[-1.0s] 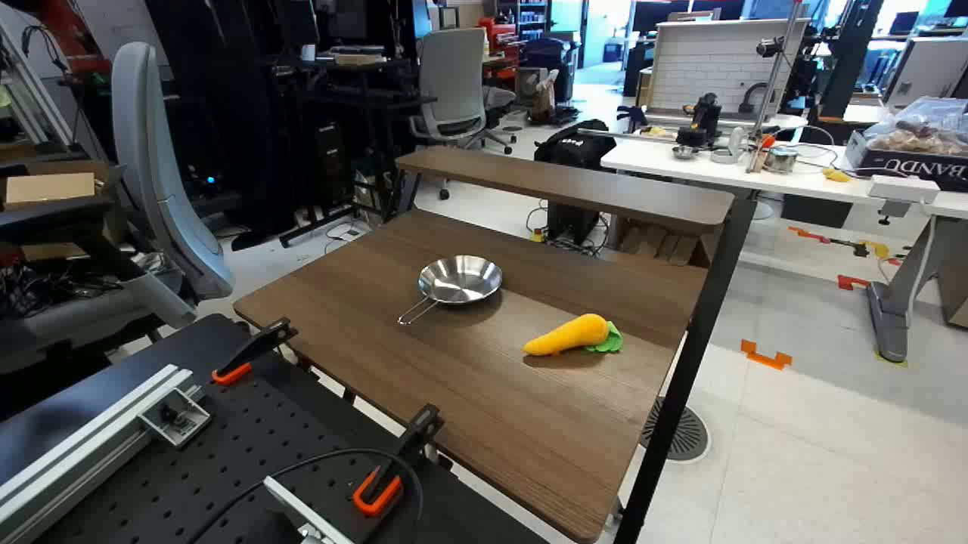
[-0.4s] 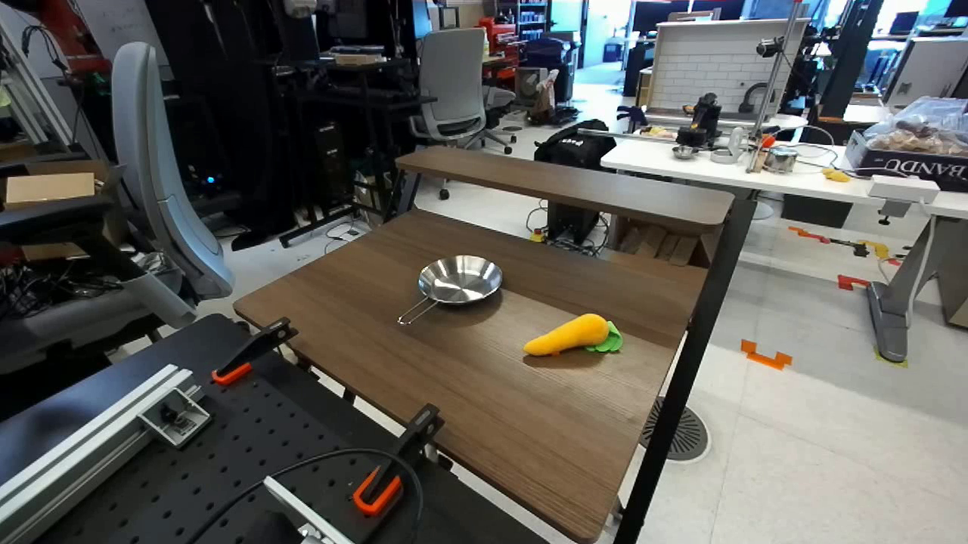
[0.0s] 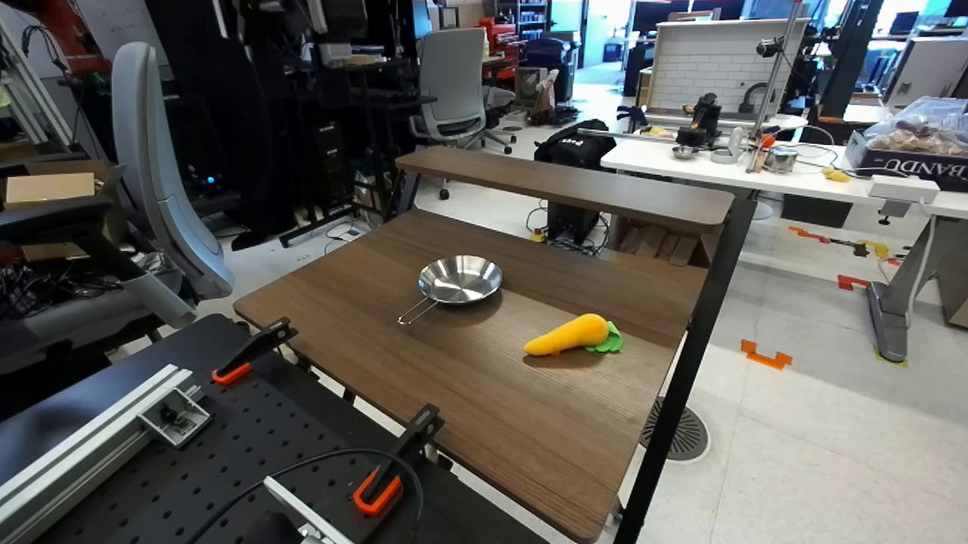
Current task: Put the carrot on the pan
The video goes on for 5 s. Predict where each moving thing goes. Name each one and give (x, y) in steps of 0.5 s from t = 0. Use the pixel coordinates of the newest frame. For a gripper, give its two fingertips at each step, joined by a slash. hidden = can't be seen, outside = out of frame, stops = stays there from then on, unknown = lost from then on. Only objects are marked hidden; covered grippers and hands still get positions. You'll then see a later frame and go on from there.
orange plush carrot: (573, 335) (573, 335) (573, 335) (573, 335) (573, 335) (573, 335) (573, 335) (573, 336) (571, 333) (552, 307) (534, 280)
gripper: (338, 103)/(281, 96) (407, 194)/(358, 170) (469, 255)/(427, 221) (535, 287)/(492, 250) (570, 312)/(528, 276) (594, 330)/(552, 295) (598, 342)/(558, 308) (592, 351)/(554, 320) (584, 350)/(566, 335) (576, 339)/(571, 335) (559, 308)/(554, 305)

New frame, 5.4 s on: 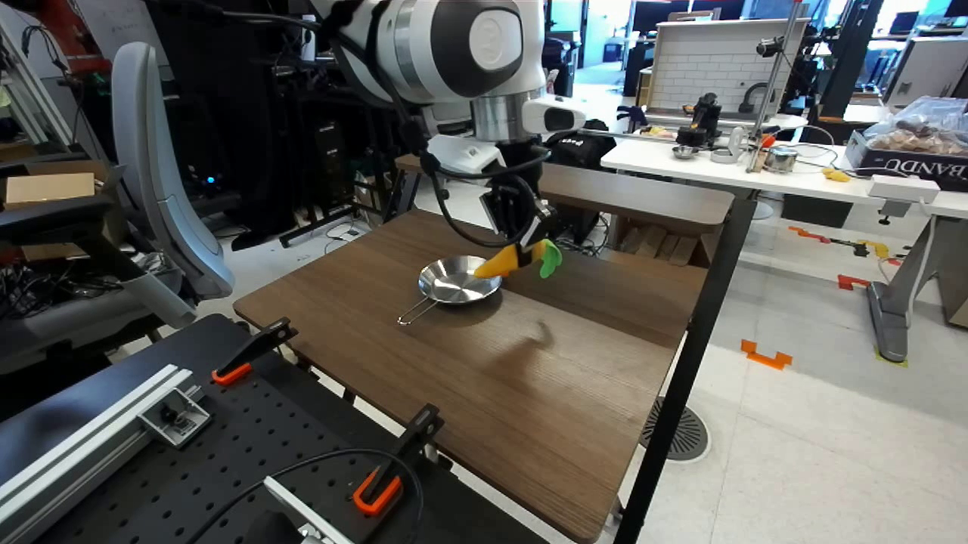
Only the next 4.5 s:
orange plush carrot: (519, 258) (491, 253) (463, 249) (461, 267) (461, 283) stops
gripper: (524, 266)/(519, 263) (478, 245)/(473, 243) (466, 253)/(461, 251) (461, 264)/(455, 261) (471, 271)/(444, 258) (478, 264)/(441, 247) (467, 267)/(428, 251) (455, 249)/(412, 236) (448, 231)/(402, 220) (445, 230)/(399, 219)

